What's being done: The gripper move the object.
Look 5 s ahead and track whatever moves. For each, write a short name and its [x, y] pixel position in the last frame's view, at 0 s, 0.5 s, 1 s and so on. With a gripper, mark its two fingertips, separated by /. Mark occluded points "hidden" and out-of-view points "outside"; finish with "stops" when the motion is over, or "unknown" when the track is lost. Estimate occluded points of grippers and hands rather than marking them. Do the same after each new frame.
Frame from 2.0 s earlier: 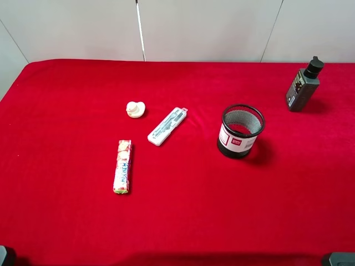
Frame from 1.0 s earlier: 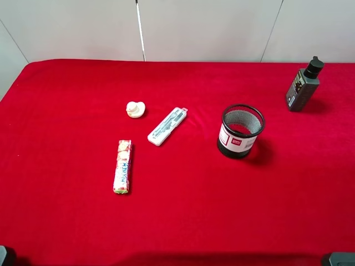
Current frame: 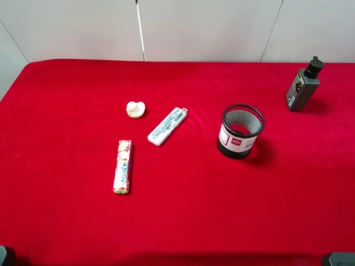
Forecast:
black robot gripper: outside outside outside outside outside [111, 89]/[77, 69] [123, 103]/[93, 84] [130, 117]/[104, 97] [139, 122]/[115, 101] [144, 124]/[122, 102] [146, 127]/[126, 105]

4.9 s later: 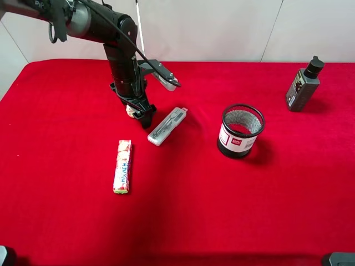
small white toy duck: [135, 109] [135, 109] [136, 112] [135, 113] [138, 99] [143, 88] [153, 90] [173, 83] [197, 73] [227, 73] hidden
black robot gripper: [146, 127]/[126, 105] [145, 124]/[128, 107] [141, 121]/[131, 111] [141, 121]/[130, 111] [145, 108]/[134, 97] [150, 97]/[138, 85] [160, 99]/[149, 87] [181, 92]/[169, 80] [204, 83]/[193, 71] [233, 81]/[223, 70] [254, 84]/[245, 73]

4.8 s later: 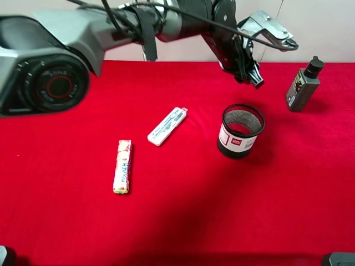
small white toy duck: hidden hidden [265, 80] [266, 81] [266, 82] [261, 93] [262, 106] [264, 110] stops
black robot gripper: [249, 83]/[240, 72] [264, 87]/[255, 76] [269, 89]/[260, 78] [271, 91]/[262, 79] [271, 92]/[262, 80] [273, 94]/[261, 78] [276, 97]/[258, 75] [277, 98]/[257, 73] [279, 97]/[258, 73] [276, 92]/[254, 68] [265, 80]/[242, 58]

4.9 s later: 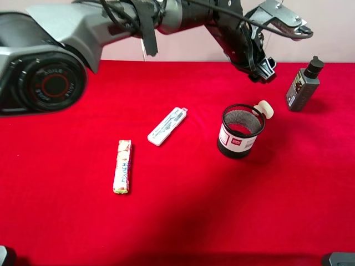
black robot gripper: [267, 82]/[244, 60] [258, 72]/[233, 50] [244, 57]/[217, 34] [233, 33]/[201, 11] [196, 24]/[157, 0] [124, 45]/[77, 21] [46, 85]/[11, 64] outside outside outside outside

